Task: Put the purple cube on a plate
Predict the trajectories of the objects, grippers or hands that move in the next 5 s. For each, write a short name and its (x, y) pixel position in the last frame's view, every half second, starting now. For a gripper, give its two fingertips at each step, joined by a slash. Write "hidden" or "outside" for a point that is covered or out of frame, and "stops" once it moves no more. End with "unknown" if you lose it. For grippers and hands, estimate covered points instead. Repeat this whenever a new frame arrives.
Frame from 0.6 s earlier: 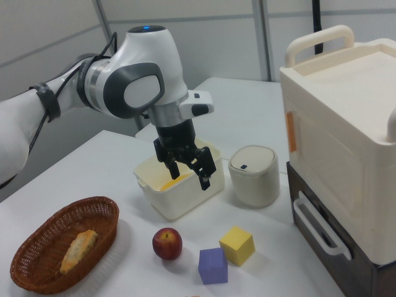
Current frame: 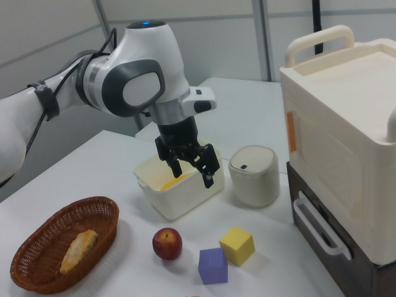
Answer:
gripper: (209, 186)/(180, 176) (211, 188)/(182, 178) (220, 206)/(189, 197) (226, 234)/(193, 226) (226, 254)/(192, 248) (227, 265)/(193, 262) (220, 265)/(198, 264) (207, 259)/(199, 259) (206, 261)/(202, 261) (220, 265)/(188, 261) (222, 267)/(193, 258)

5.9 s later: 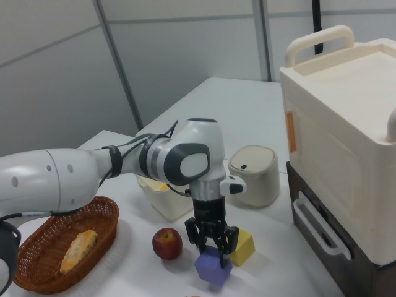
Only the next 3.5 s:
gripper: (224, 267)/(206, 261) (244, 286)/(222, 279) outside outside outside (250, 269)/(213, 264) (214, 217)/(183, 210) (203, 202)/(175, 194)

